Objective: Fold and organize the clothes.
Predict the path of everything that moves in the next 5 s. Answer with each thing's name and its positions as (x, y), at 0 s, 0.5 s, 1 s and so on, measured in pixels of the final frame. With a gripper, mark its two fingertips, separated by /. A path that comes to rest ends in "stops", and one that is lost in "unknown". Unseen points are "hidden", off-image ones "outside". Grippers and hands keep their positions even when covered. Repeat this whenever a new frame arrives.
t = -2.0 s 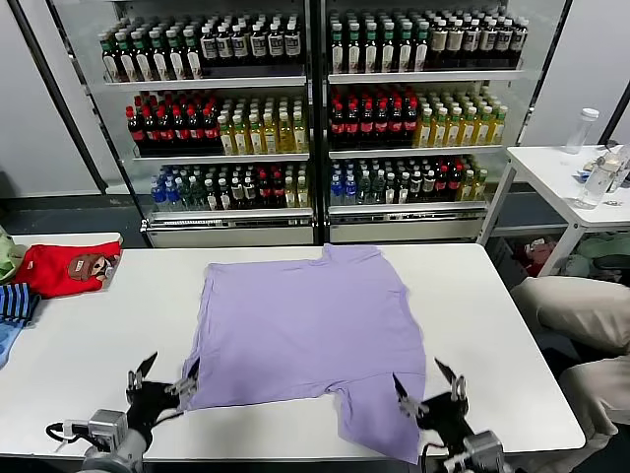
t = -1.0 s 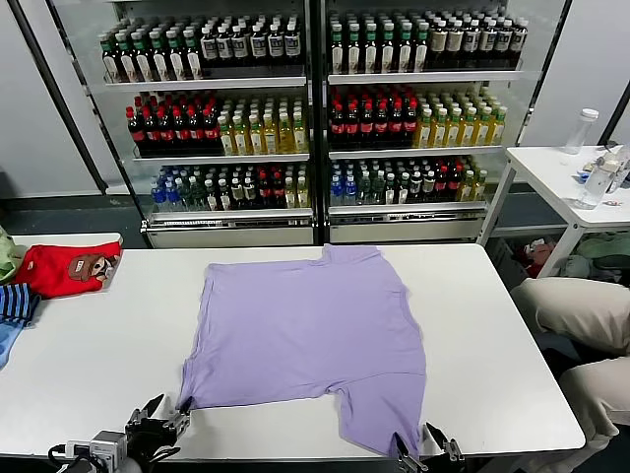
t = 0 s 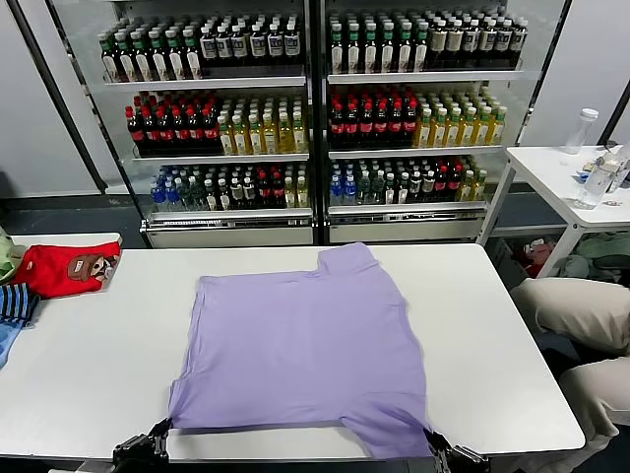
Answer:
purple t-shirt: (307, 350) (301, 354) (303, 342) (303, 338) (302, 338) (302, 338) (302, 338) (303, 338) (304, 342) (301, 357) (300, 363)
robot's left gripper: (164, 424)/(167, 424) (147, 413)/(150, 413) (168, 374)/(171, 374) (177, 359)/(179, 360) (175, 355)/(184, 356) (146, 354)/(179, 354) (154, 365)/(194, 365) (170, 375)/(190, 375) (178, 377)/(181, 376) (161, 402)/(166, 402) (144, 359)/(175, 361)
robot's right gripper: (426, 442)/(422, 443) (423, 414)/(420, 415) (419, 372)/(416, 373) (408, 359)/(405, 360) (407, 354)/(394, 357) (429, 362)/(393, 370) (429, 380)/(391, 386) (415, 387)/(399, 389) (413, 391)/(410, 391) (418, 410)/(411, 411) (421, 348)/(390, 355)

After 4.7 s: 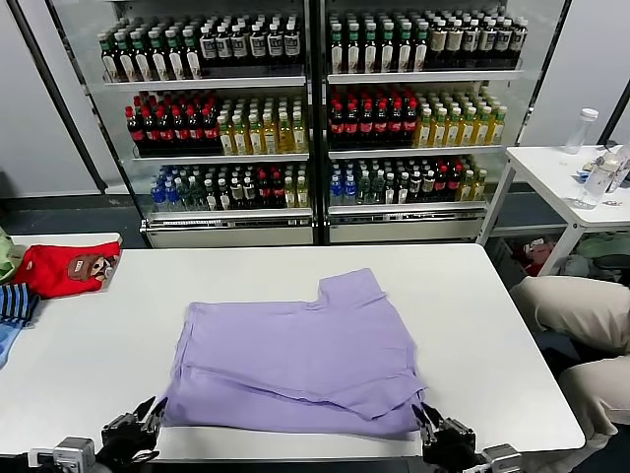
purple t-shirt: (300, 363) (300, 363) (299, 363) (299, 364) (299, 364) (299, 364) (297, 362) (295, 362) (294, 371) (293, 380) (293, 382)
robot's left gripper: (150, 397)/(165, 397) (151, 335)/(190, 338) (165, 303)/(202, 307) (165, 302)/(199, 305) (164, 304)/(196, 307) (180, 306)/(194, 308) (186, 304)/(188, 305) (182, 308)/(184, 308) (173, 322)/(175, 322) (174, 341)/(176, 342) (176, 349)/(178, 349)
robot's right gripper: (424, 396)/(406, 400) (418, 312)/(381, 318) (396, 263)/(362, 265) (387, 269)/(356, 269) (379, 272)/(350, 272) (369, 273)/(356, 272) (366, 269)/(364, 269) (380, 266)/(378, 266) (389, 288)/(387, 288) (399, 314)/(396, 314) (400, 329)/(397, 329)

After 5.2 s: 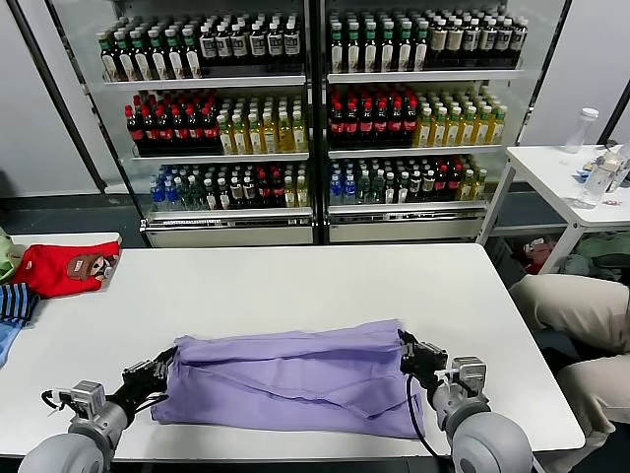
purple t-shirt: (293, 382) (293, 382) (293, 382) (277, 381) (260, 380) (245, 378) (233, 375) (221, 371) (219, 373) (219, 373) (212, 373)
robot's left gripper: (174, 349)/(177, 350) (153, 344)/(175, 346) (158, 359)/(198, 356) (168, 369)/(195, 366) (177, 368)/(181, 367) (84, 347)/(88, 347) (127, 333)/(130, 333) (224, 332)/(228, 332) (217, 320)/(246, 320) (138, 352)/(179, 348) (144, 367)/(176, 362)
robot's right gripper: (401, 334)/(397, 334) (416, 338)/(390, 341) (420, 346)/(380, 353) (418, 349)/(378, 357) (419, 351)/(378, 359) (418, 346)/(377, 354) (422, 342)/(380, 350) stops

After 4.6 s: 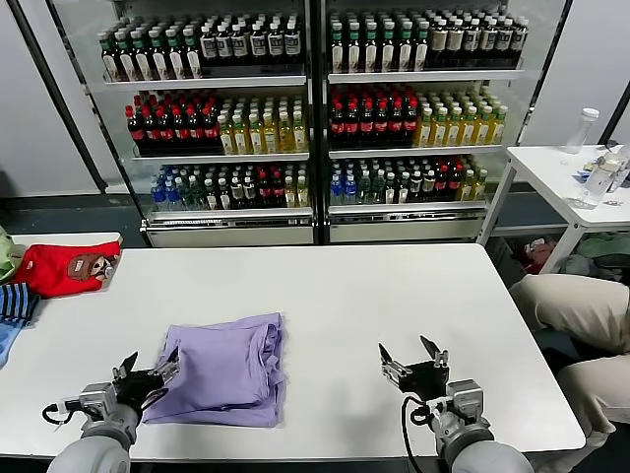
purple t-shirt: (219, 373) (210, 373) (202, 373) (152, 367) (115, 360) (221, 368) (246, 375) (246, 375) (246, 375) (258, 372) (277, 369)
robot's left gripper: (136, 355)/(177, 350) (149, 367)/(177, 363) (168, 369)/(173, 368) (72, 335)/(75, 335) (98, 315)/(101, 315) (262, 332)/(269, 333) (217, 293)/(252, 298) (151, 293)/(199, 301) (141, 300)/(188, 309) (132, 301)/(180, 309) (138, 300)/(185, 307)
robot's right gripper: (420, 340)/(379, 348) (421, 340)/(380, 348) (421, 339)/(380, 347) (420, 337)/(379, 345) (423, 342)/(382, 349) (423, 343)/(382, 351) (411, 331)/(371, 339) (341, 360)/(303, 367) (315, 378)/(292, 381) (304, 370)/(300, 370) (362, 337)/(359, 338)

